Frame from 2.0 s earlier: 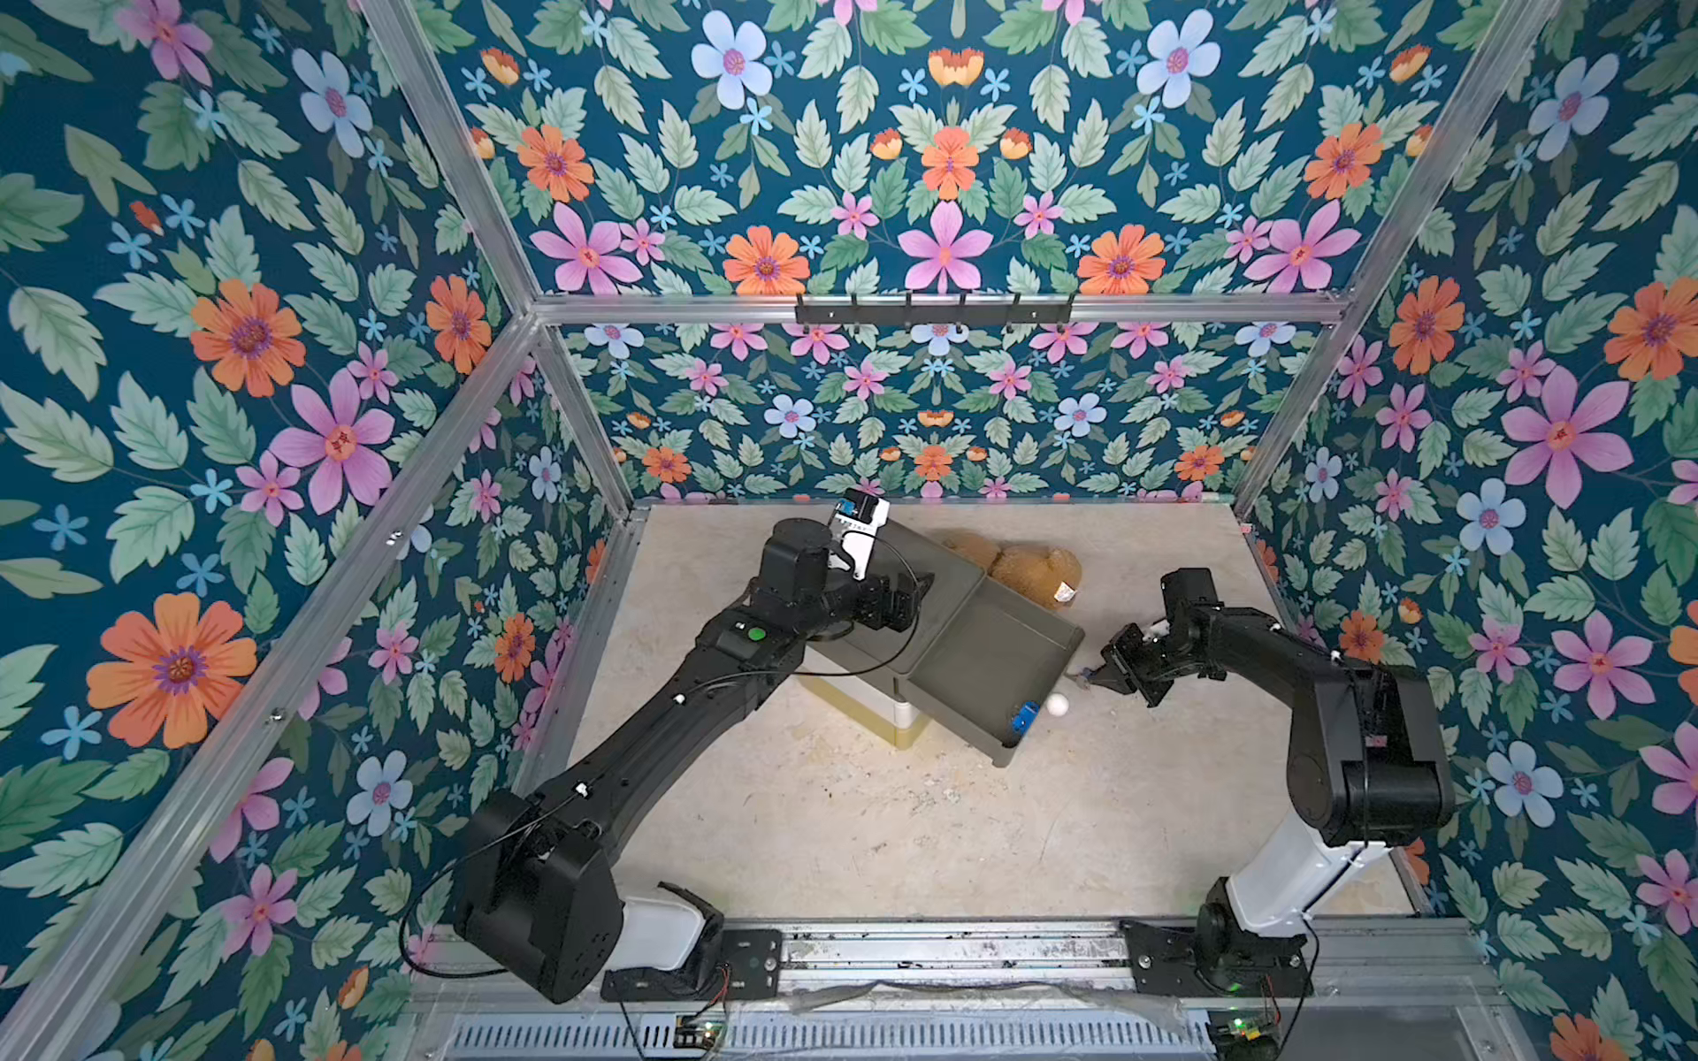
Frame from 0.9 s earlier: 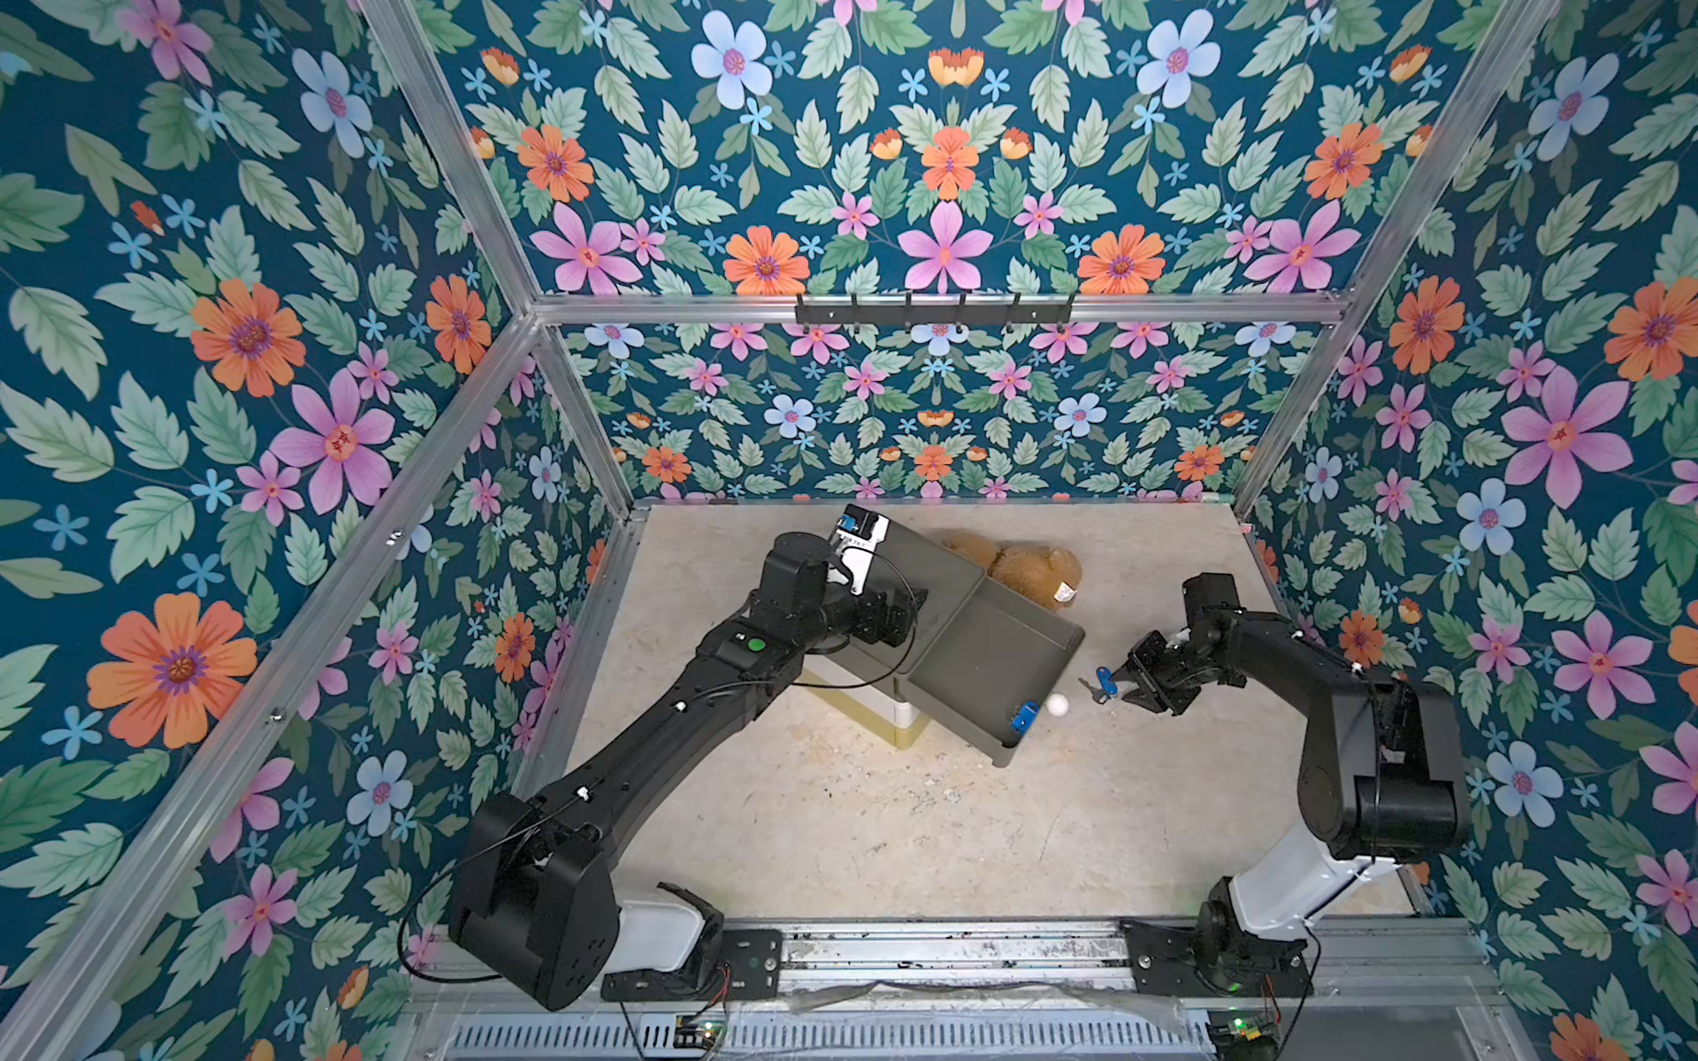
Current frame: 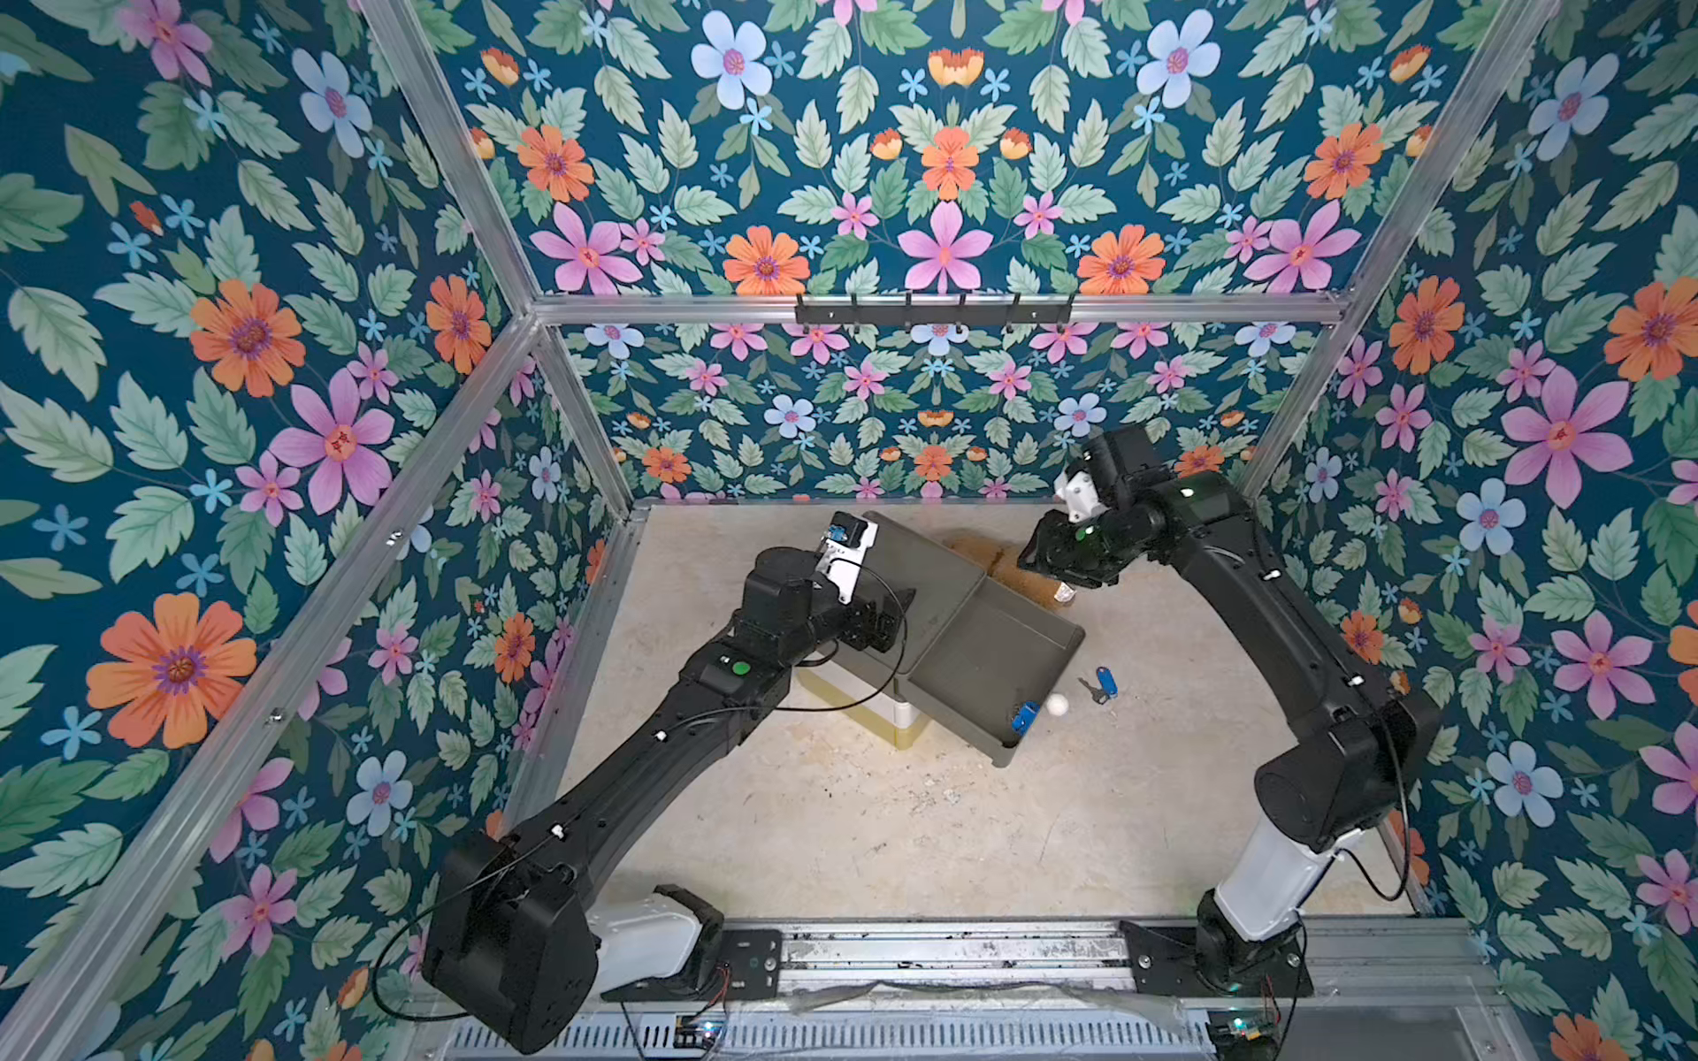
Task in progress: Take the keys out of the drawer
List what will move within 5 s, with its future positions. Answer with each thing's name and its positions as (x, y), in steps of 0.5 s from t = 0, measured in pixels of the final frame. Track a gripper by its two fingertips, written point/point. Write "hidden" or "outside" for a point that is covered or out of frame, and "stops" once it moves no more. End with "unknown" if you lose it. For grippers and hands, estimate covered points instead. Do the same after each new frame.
key with blue tag: (1022, 721) (1022, 721) (1022, 721) (1022, 721) (1022, 711) (1022, 698) (1022, 684) hidden hidden (1019, 642) (1019, 642)
robot's right gripper: (1021, 562)/(1045, 570) (1005, 656)/(1040, 659) (994, 684)/(1037, 687) (979, 693)/(1021, 696) (975, 695)/(1017, 698) (946, 634)/(987, 637) (979, 670)/(1022, 675) (972, 677)/(1014, 681) (960, 640)/(1000, 644) (971, 632)/(1010, 635) (990, 624)/(1029, 626)

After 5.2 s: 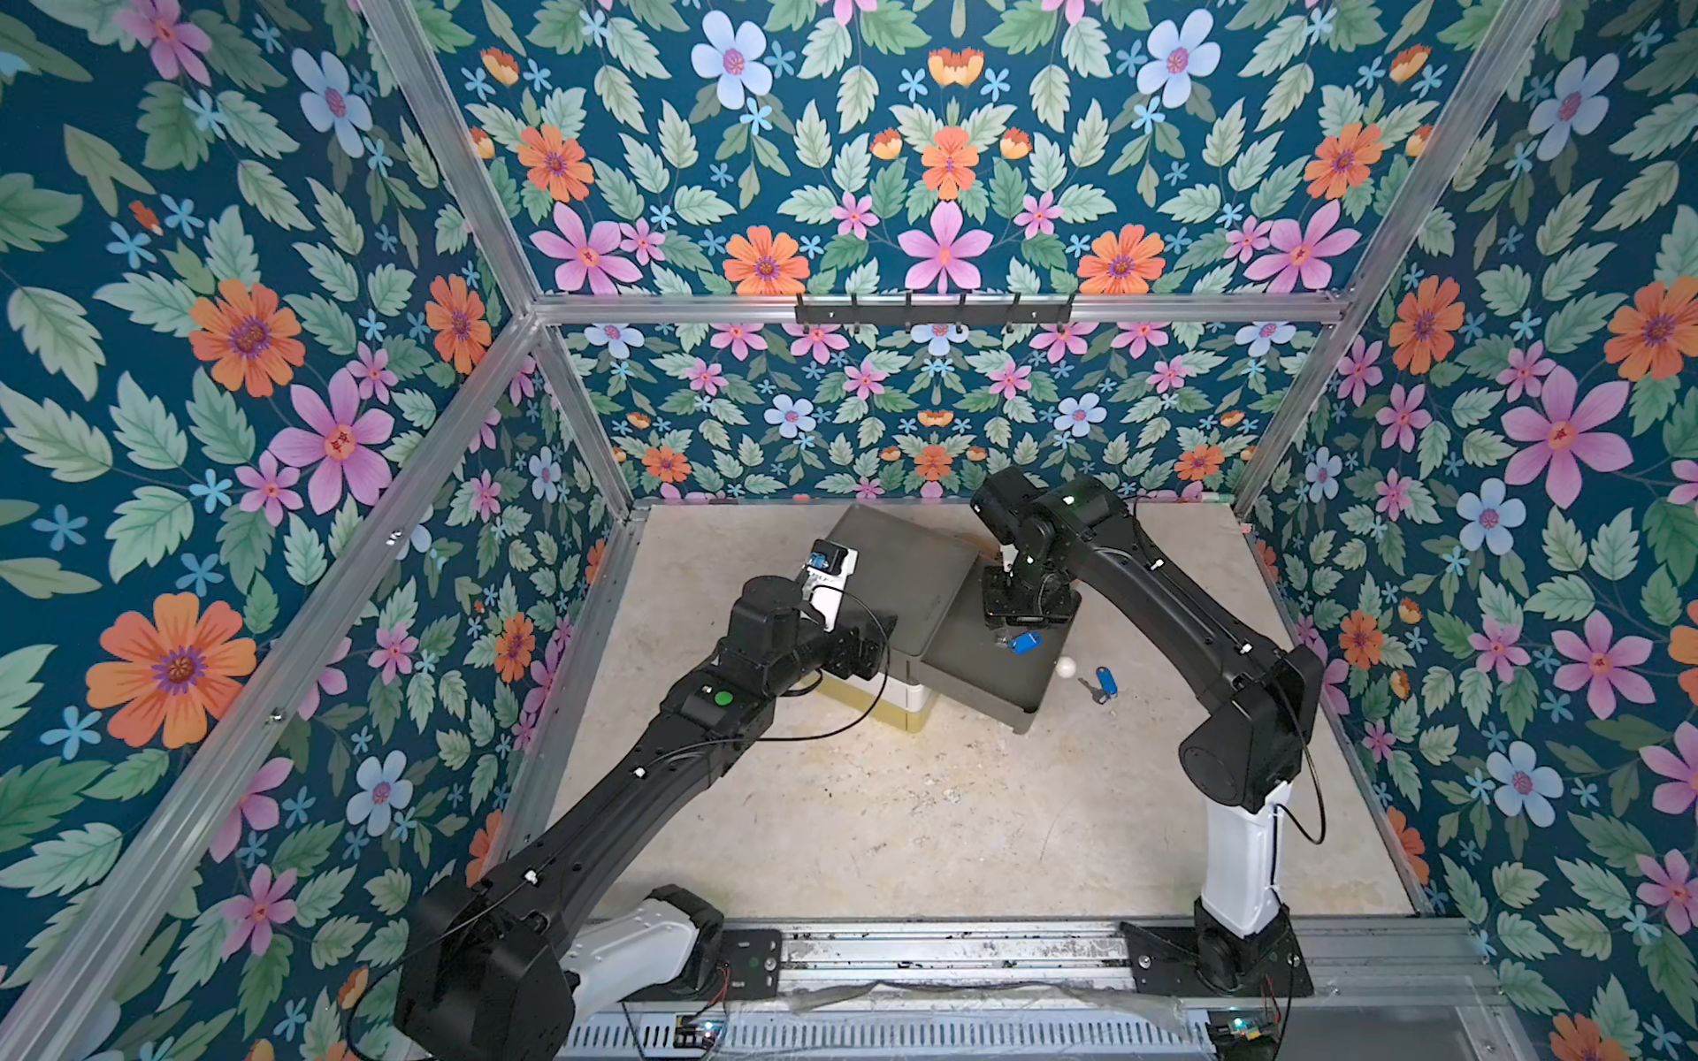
key with blue tag: (1019, 642) (1019, 642) (1013, 646) (1008, 647) (1004, 646) (1010, 637) hidden hidden (1150, 639) (1129, 679) (1114, 708)
robot's left gripper: (834, 593)/(895, 620) (837, 596)/(900, 618) (831, 608)/(896, 629) (824, 614)/(889, 635) (826, 616)/(892, 635) (823, 625)/(889, 645) (822, 635)/(889, 655) (872, 649)/(930, 661) (906, 657)/(965, 673) (909, 680)/(971, 699) (893, 686)/(956, 704)
robot's right gripper: (993, 624)/(1029, 625) (1001, 628)/(1030, 630) (995, 634)/(1020, 635) (995, 645)/(1020, 646) (996, 644)/(1014, 644) (1005, 634)/(1005, 634) (1018, 604)/(1018, 604) (1071, 568)/(1072, 568) (1157, 635)/(1158, 635) (1133, 687)/(1134, 687) (1122, 702)/(1122, 703)

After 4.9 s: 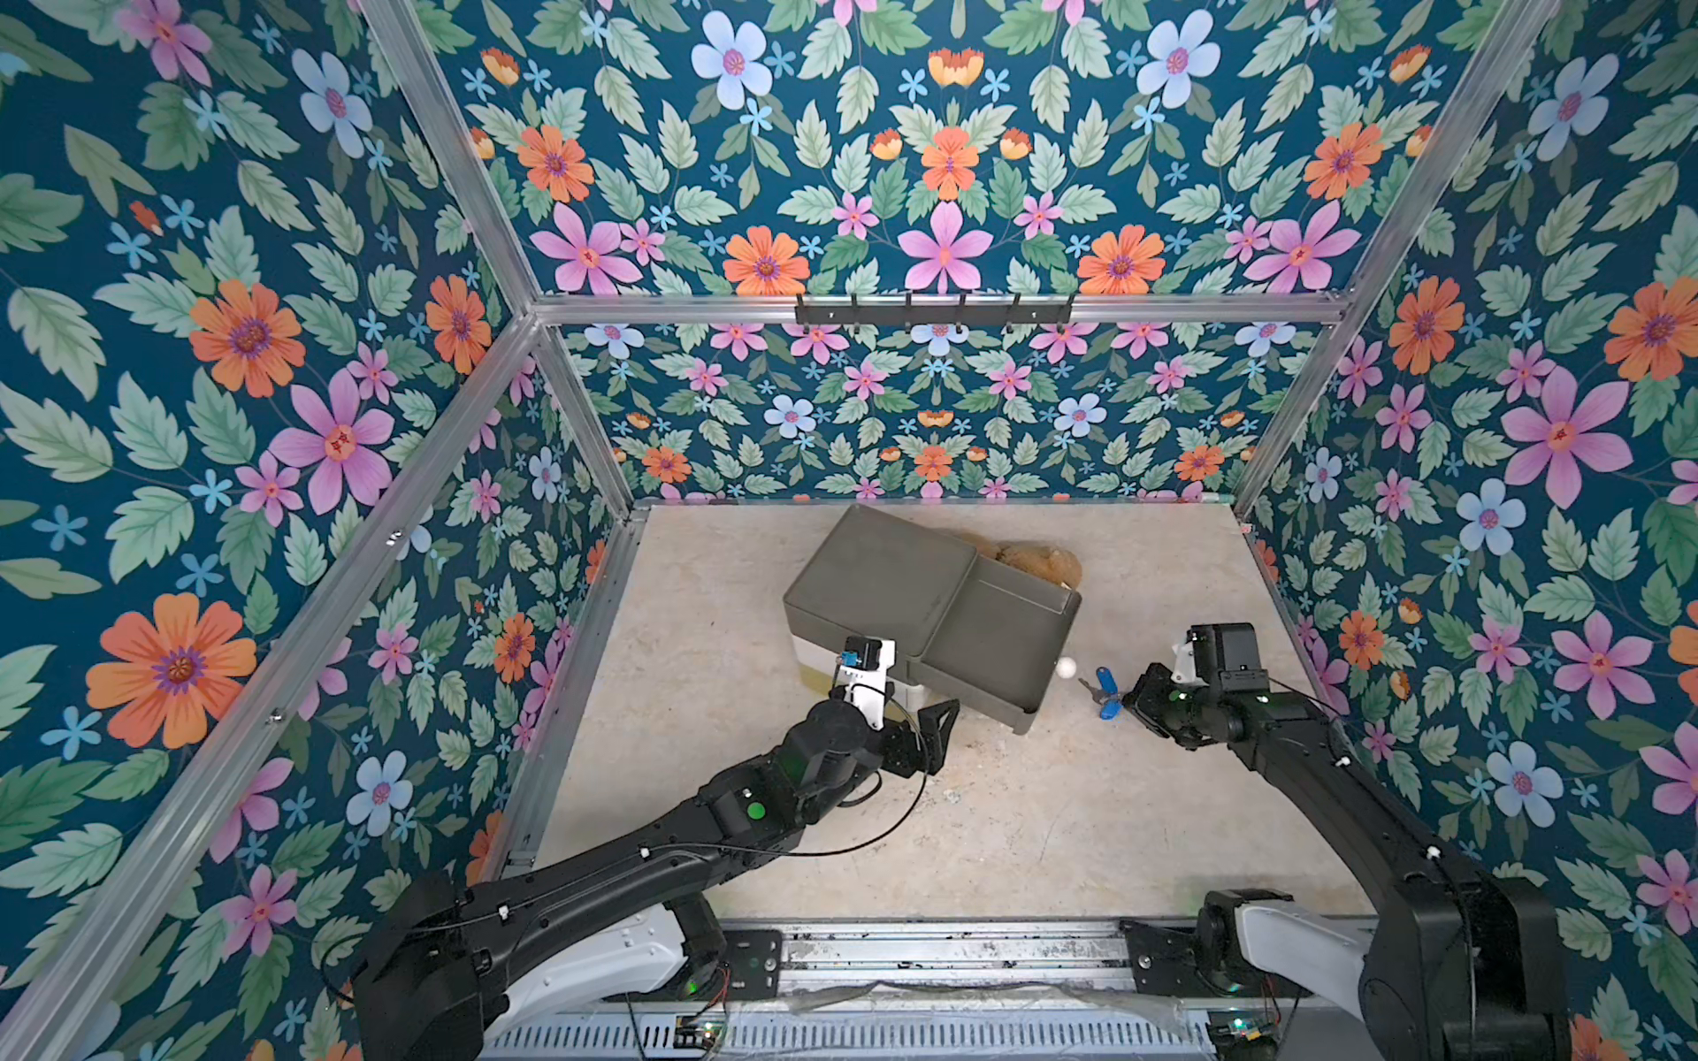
grey drawer with white knob: (998, 642) (998, 642) (998, 642) (998, 642) (998, 642) (998, 642) (988, 637) (963, 623) (930, 610) (904, 600) (892, 598)
robot's left gripper: (893, 687)/(956, 705) (894, 686)/(957, 704) (889, 683)/(953, 700) (867, 645)/(937, 655) (856, 569)/(921, 565) (859, 597)/(920, 590) stops
robot's right gripper: (1123, 701)/(1124, 701) (1127, 705)/(1128, 705) (1130, 688)/(1137, 696) (1137, 650)/(1155, 669) (1109, 643)/(1125, 662) (1084, 648)/(1100, 667) (1063, 631)/(1080, 650) (1031, 616)/(1049, 633) (999, 606)/(1017, 622) (973, 602)/(991, 617) (957, 608)/(976, 623)

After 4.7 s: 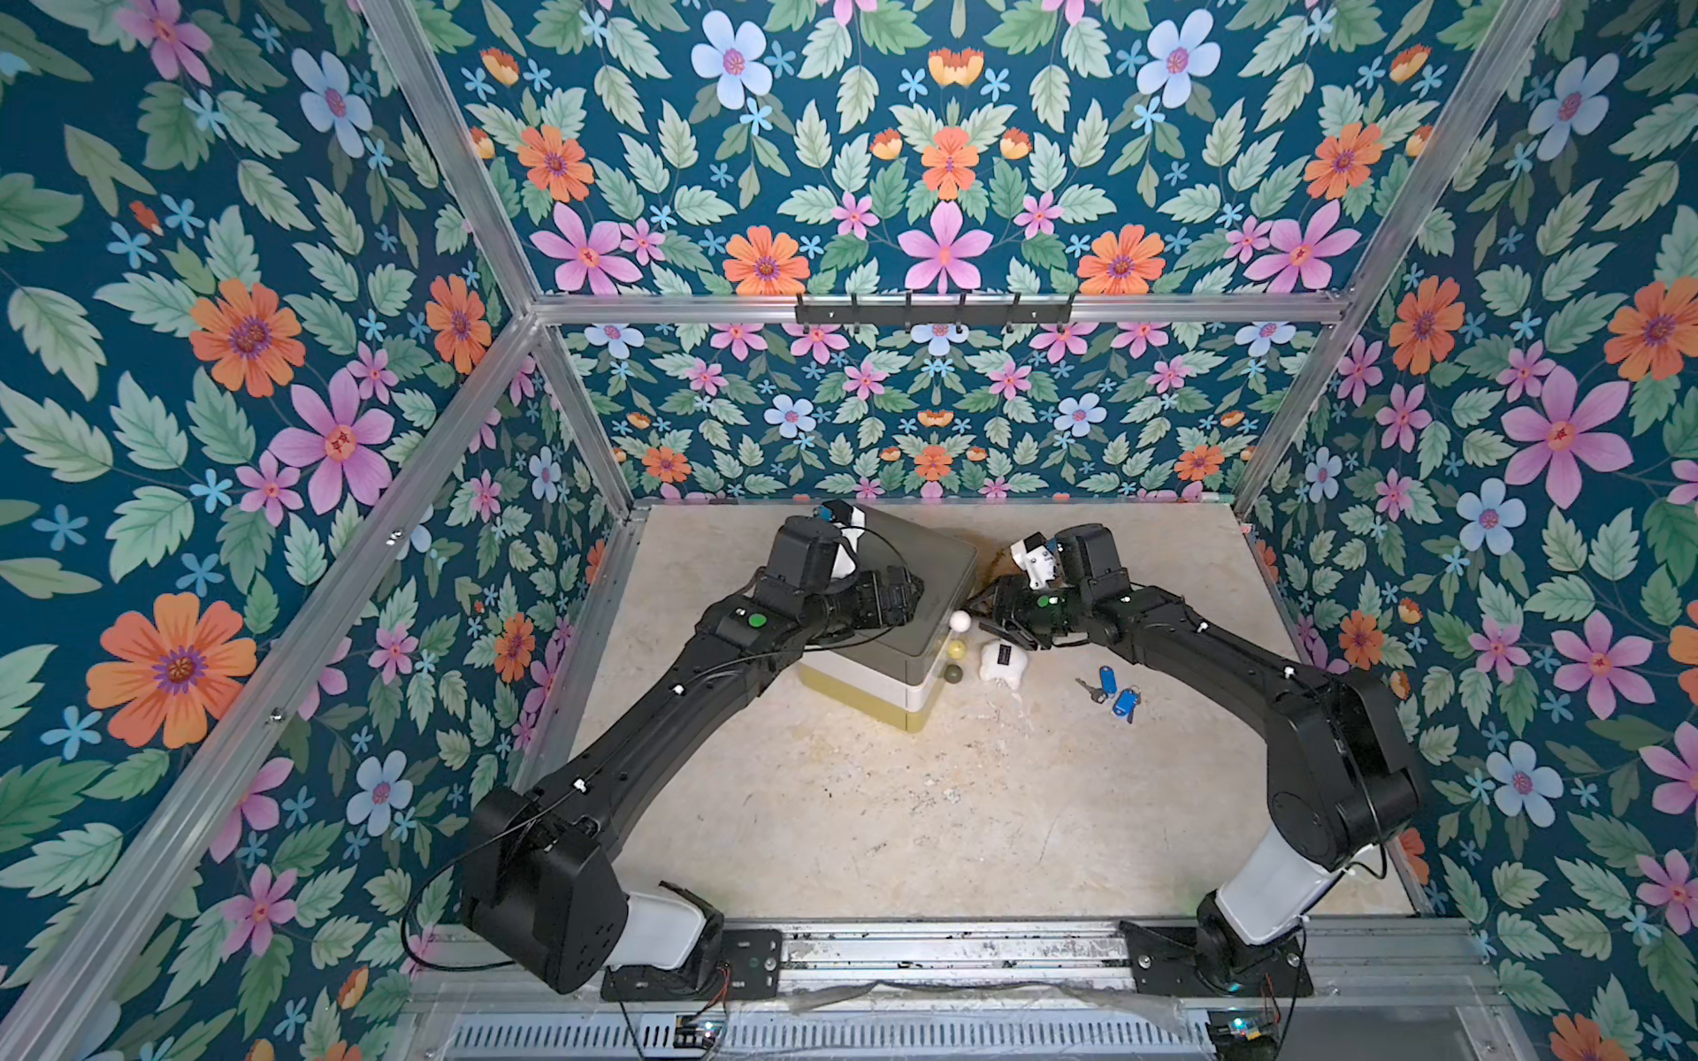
key with red tag: hidden hidden hidden hidden hidden hidden hidden hidden (921, 682) (938, 693) (967, 707)
white drawer with yellow knob: (886, 629) (885, 632) (884, 635) (883, 637) (883, 637) (883, 637) (883, 637) (891, 639) (914, 651) (940, 663) (967, 674)
robot's right gripper: (962, 607)/(980, 622) (945, 617)/(965, 631) (948, 647)/(969, 661) (960, 661)/(974, 674) (947, 657)/(958, 668) (939, 661)/(949, 674) (937, 665)/(942, 672) (945, 666)/(952, 674) (965, 680)/(972, 687) (997, 692)/(1005, 699) (1028, 709)/(1036, 717)

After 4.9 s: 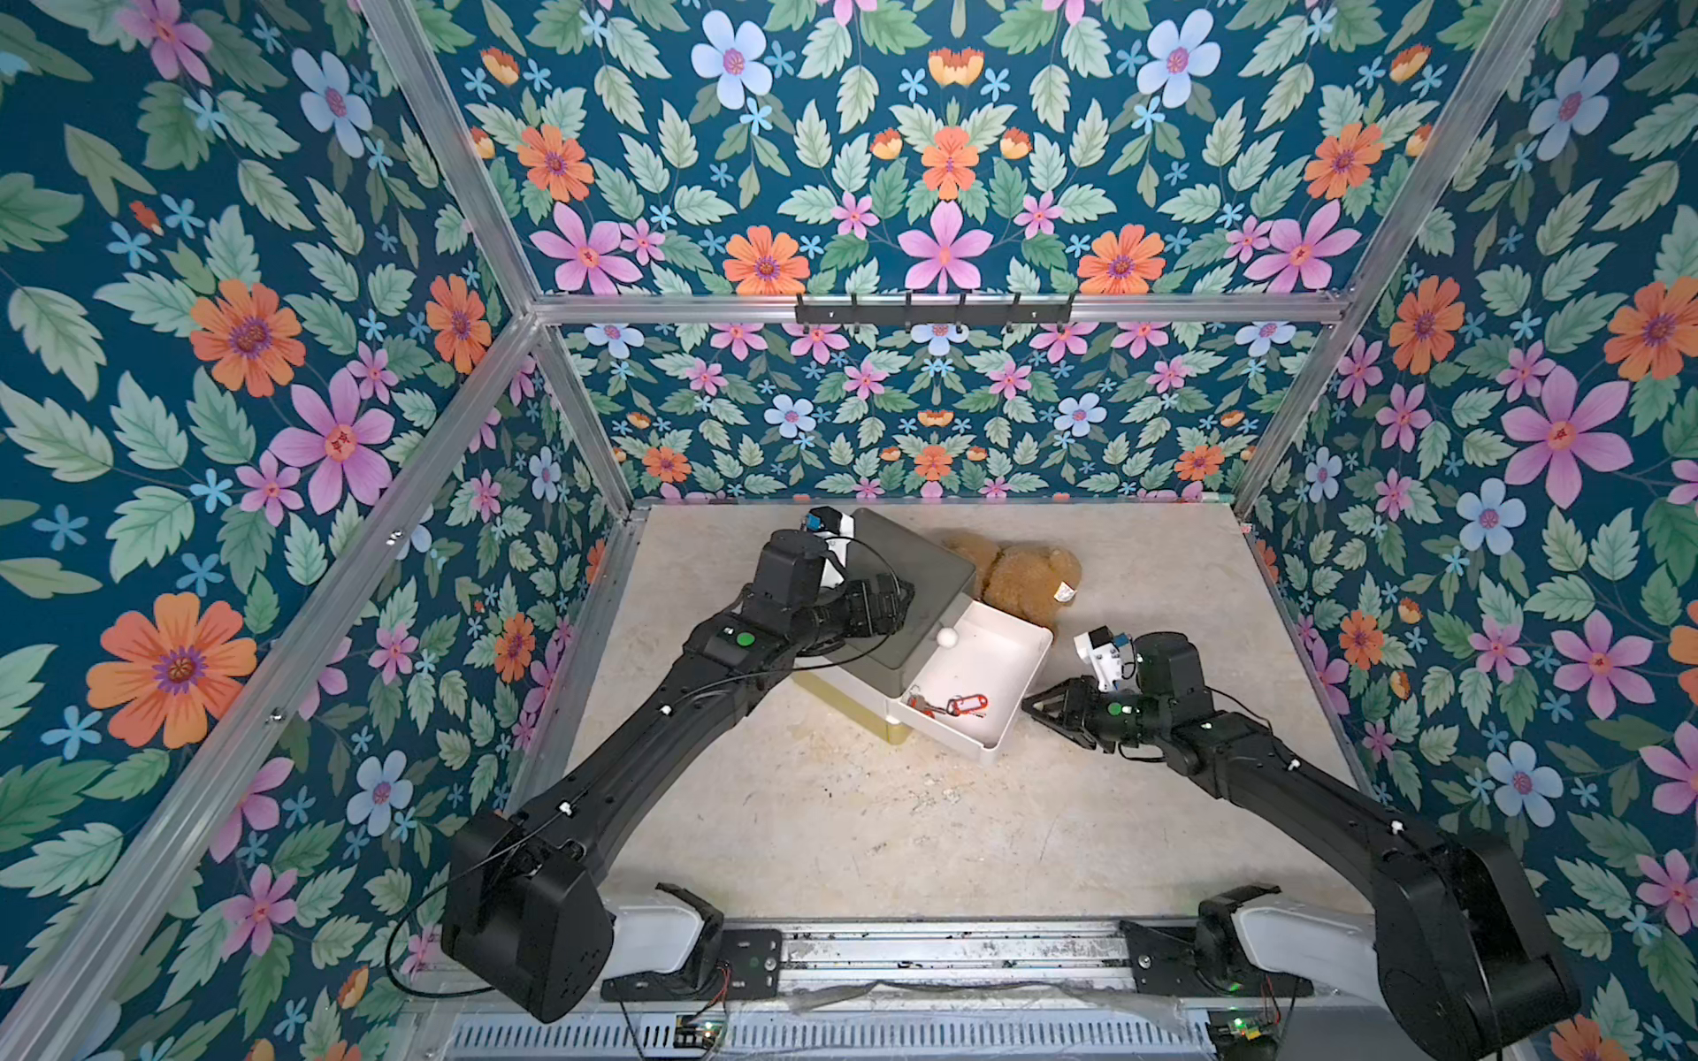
robot's left gripper: (853, 598)/(911, 593) (853, 597)/(912, 593) (853, 597)/(912, 593) (855, 594)/(913, 591) (836, 578)/(897, 574) (822, 598)/(883, 594) (814, 628)/(876, 622) (807, 632)/(870, 626) (801, 635)/(865, 628) stops
robot's right gripper: (1024, 705)/(1032, 712) (1038, 725)/(1046, 733) (1051, 736)/(1059, 743) (1054, 711)/(1071, 723) (1021, 658)/(1045, 665) (992, 687)/(1002, 688) (976, 721)/(977, 721) (976, 731)/(977, 731) (973, 694)/(973, 694) (972, 665)/(994, 665) (964, 668)/(985, 669)

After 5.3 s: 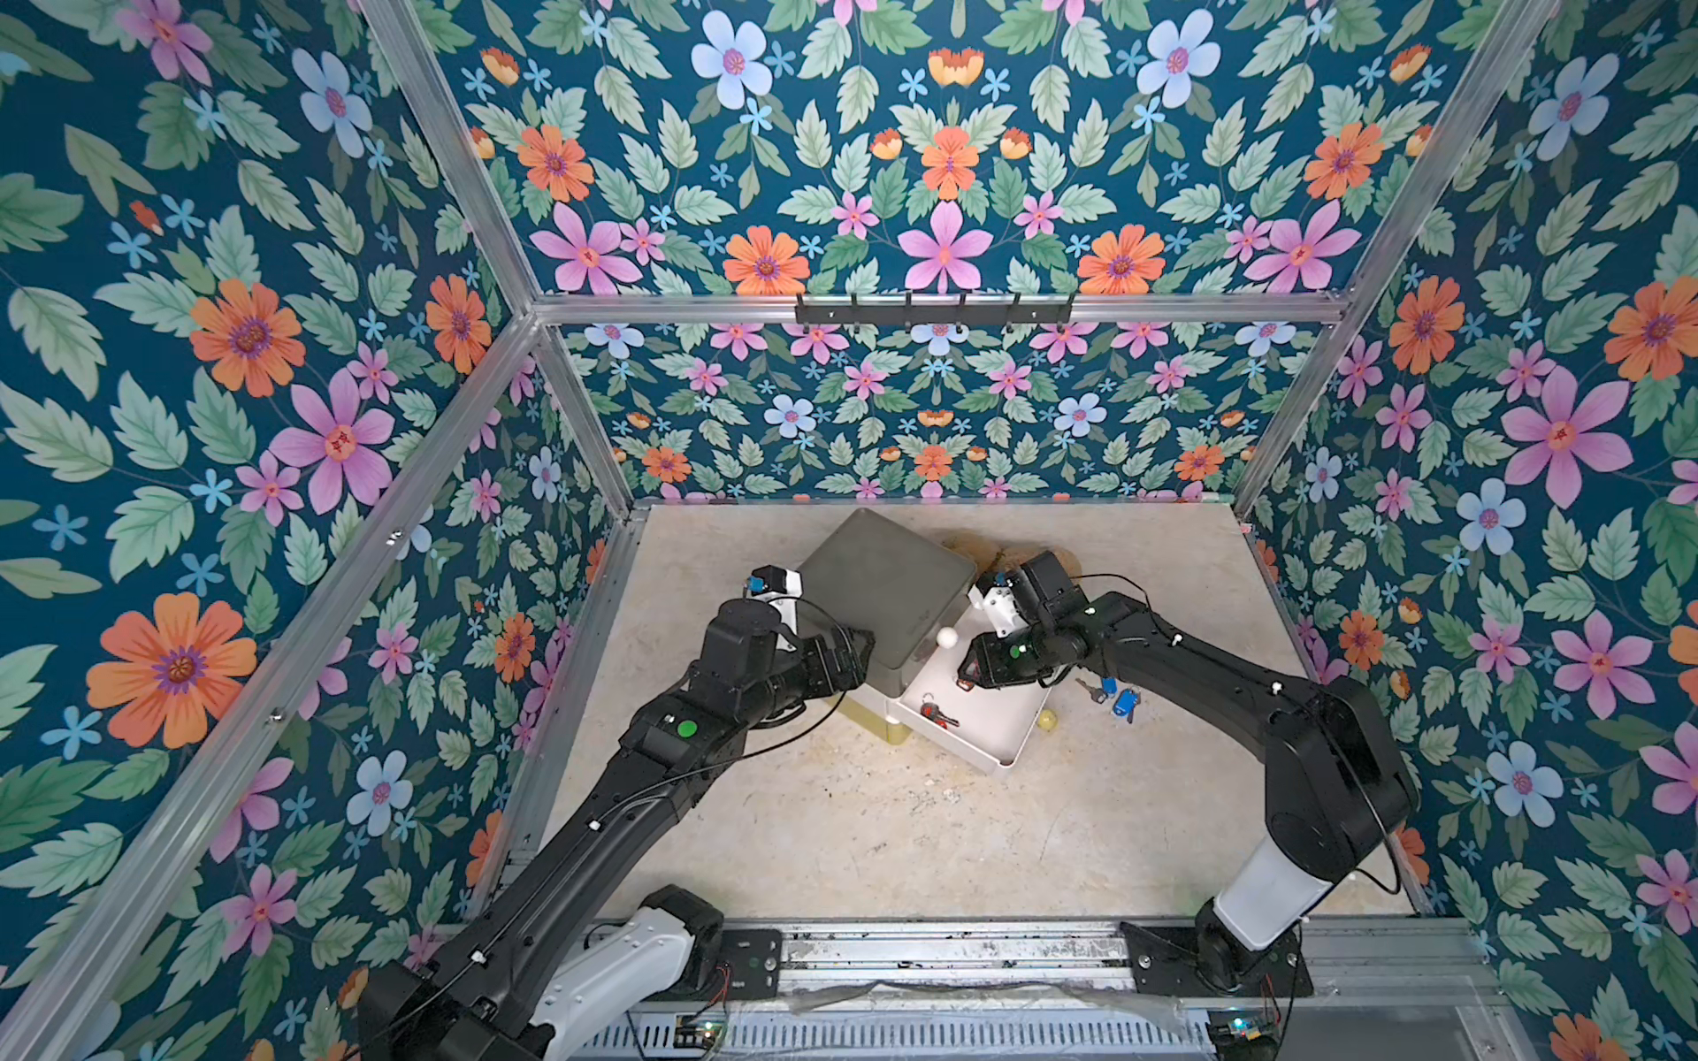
key with red tag: (966, 674) (966, 674) (966, 674) (966, 674) (966, 674) (969, 675) (981, 676) (983, 650) (1001, 621) (1036, 608) (1089, 613)
robot's left gripper: (814, 650)/(873, 638) (815, 650)/(874, 639) (812, 652)/(871, 641) (810, 652)/(870, 641) (810, 654)/(870, 644) (810, 654)/(870, 644) (810, 655)/(870, 645) (817, 652)/(876, 643) (839, 639)/(893, 637) (883, 634)/(935, 639) (930, 640)/(985, 655)
robot's right gripper: (961, 674)/(978, 673) (959, 685)/(974, 676) (957, 675)/(969, 661) (955, 680)/(967, 666) (955, 678)/(964, 667) (964, 673)/(964, 673) (982, 663)/(982, 663) (984, 629)/(985, 628) (1006, 597)/(1006, 596) (1038, 588)/(1039, 588) (1098, 591)/(1099, 591)

